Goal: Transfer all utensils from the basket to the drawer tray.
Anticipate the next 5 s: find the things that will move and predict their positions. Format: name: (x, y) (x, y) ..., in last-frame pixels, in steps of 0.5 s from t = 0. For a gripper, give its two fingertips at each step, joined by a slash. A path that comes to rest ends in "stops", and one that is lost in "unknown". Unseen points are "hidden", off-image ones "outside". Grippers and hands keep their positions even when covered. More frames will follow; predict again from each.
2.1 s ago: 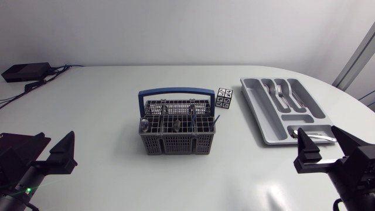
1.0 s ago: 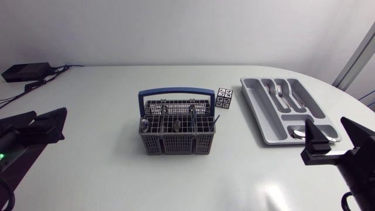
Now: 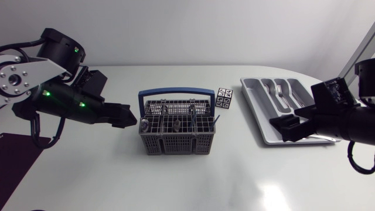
small metal spoon: (146, 131) (146, 131) (147, 130) (145, 124) (149, 114) (176, 132) (201, 167) (206, 172) (214, 176) (270, 145) (297, 129)
robot's left gripper: (113, 123)/(135, 126) (133, 125)/(146, 127) (145, 127)/(147, 127) (146, 117)/(146, 117) (130, 97)/(131, 97) (173, 138)/(173, 138) (195, 173)/(195, 174) (195, 174)/(195, 174) (180, 115)/(191, 137) (159, 107)/(179, 126) (163, 116)/(183, 136)
robot's right gripper: (264, 120)/(290, 111) (248, 128)/(270, 116) (246, 129)/(268, 117) (245, 131)/(267, 119) (245, 129)/(267, 114) (223, 158)/(237, 128) (205, 193)/(208, 158) (203, 179)/(203, 175) (217, 187)/(217, 187) (268, 154)/(268, 154) (298, 134)/(298, 134)

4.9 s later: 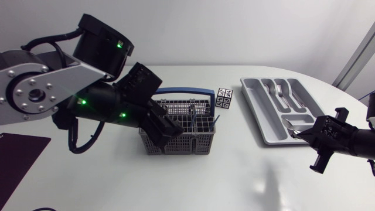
small metal spoon: (294, 130) (306, 126) (307, 134) (309, 134) (309, 134) (309, 134) (309, 134) (309, 134) (309, 134) hidden (309, 134)
blue chopstick: (194, 124) (194, 124) (194, 124) (194, 124) (194, 124) (194, 124) (194, 124) (194, 124) (194, 124) (193, 122) (187, 110)
robot's left gripper: (162, 115)/(182, 135) (166, 114)/(185, 134) (171, 119)/(189, 139) (175, 119)/(193, 139) (176, 121)/(195, 141) (177, 121)/(195, 141) (177, 121)/(195, 141) (182, 113)/(201, 133) (182, 107)/(198, 121) (187, 113)/(191, 116) (186, 96)/(186, 96)
robot's right gripper: (294, 134)/(294, 134) (309, 127)/(309, 127) (314, 133)/(315, 126) (321, 132)/(331, 112) (330, 137)/(336, 131) (334, 138)/(335, 137) (329, 132)/(329, 132) (315, 120)/(328, 111) (277, 127)/(292, 112) (266, 137)/(280, 122) (258, 136)/(273, 119)

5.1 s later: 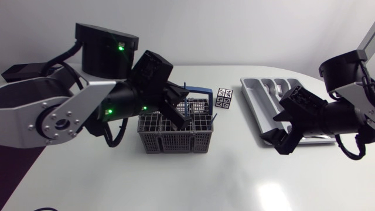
blue chopstick: (186, 108) (193, 91) (206, 112) (206, 109) (234, 108) (275, 105) (270, 105) hidden hidden hidden hidden
robot's left gripper: (184, 93)/(184, 93) (189, 78)/(190, 78) (202, 94)/(202, 94) (201, 91)/(202, 91) (180, 61)/(200, 62) (184, 89)/(203, 106) (188, 102)/(204, 123) (200, 111)/(214, 135) (211, 111)/(220, 125) (216, 112)/(217, 114) (220, 96)/(220, 97)
robot's right gripper: (256, 137)/(270, 118) (236, 129)/(251, 107) (200, 134)/(209, 117) (201, 126)/(202, 124) (227, 124)/(227, 123) (267, 113)/(268, 113) (264, 111)/(265, 111) (254, 115)/(267, 114) (252, 116)/(267, 114) (247, 119)/(264, 114) (238, 119)/(254, 110)

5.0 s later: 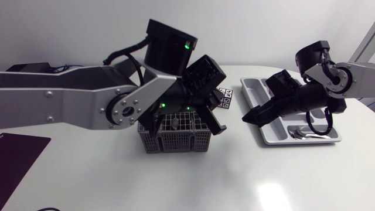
blue chopstick: hidden (213, 95) (214, 100) (216, 104) (232, 106) (272, 103) (270, 107) hidden hidden hidden hidden
robot's left gripper: (220, 96)/(220, 97) (218, 69)/(218, 69) (213, 67)/(213, 67) (213, 70)/(213, 70) (183, 37)/(204, 35) (157, 63)/(177, 77) (144, 94)/(160, 116) (141, 109)/(156, 132) (140, 119)/(154, 142) (138, 120)/(153, 142) (142, 121)/(155, 141)
robot's right gripper: (238, 119)/(254, 110) (221, 114)/(236, 97) (207, 114)/(216, 100) (209, 110)/(210, 109) (228, 115)/(229, 115) (267, 108)/(268, 108) (265, 112)/(266, 112) (254, 112)/(268, 110) (213, 111)/(230, 105) (185, 119)/(202, 110) (171, 125)/(184, 118)

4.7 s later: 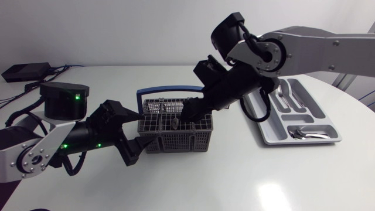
small metal spoon: (175, 130) (174, 130) (174, 130) (173, 130) (175, 122) (177, 114) (192, 109) (262, 116) (303, 125) (305, 134) (308, 135)
robot's left gripper: (141, 118)/(155, 140) (142, 122)/(155, 142) (142, 122)/(155, 142) (142, 122)/(155, 142) (142, 123)/(155, 143) (143, 124)/(156, 145) (145, 126)/(157, 147) (141, 125)/(154, 146) (137, 123)/(151, 143) (134, 124)/(148, 145) (124, 118)/(142, 139)
robot's right gripper: (176, 121)/(192, 113) (167, 124)/(178, 119) (168, 126)/(171, 125) (167, 126)/(167, 126) (164, 119)/(164, 119) (170, 112)/(170, 112) (179, 101)/(179, 101) (265, 121)/(265, 121) (308, 124)/(308, 124) (297, 128)/(310, 125) (282, 110)/(307, 103)

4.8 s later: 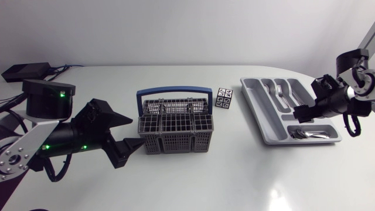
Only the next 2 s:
robot's left gripper: (130, 123)/(145, 143) (108, 107)/(129, 126) (77, 107)/(105, 126) (58, 125)/(90, 134) (45, 131)/(77, 133)
robot's right gripper: (292, 116)/(316, 111) (274, 108)/(300, 101) (282, 110)/(314, 99) (295, 121)/(332, 113) (293, 126)/(329, 123)

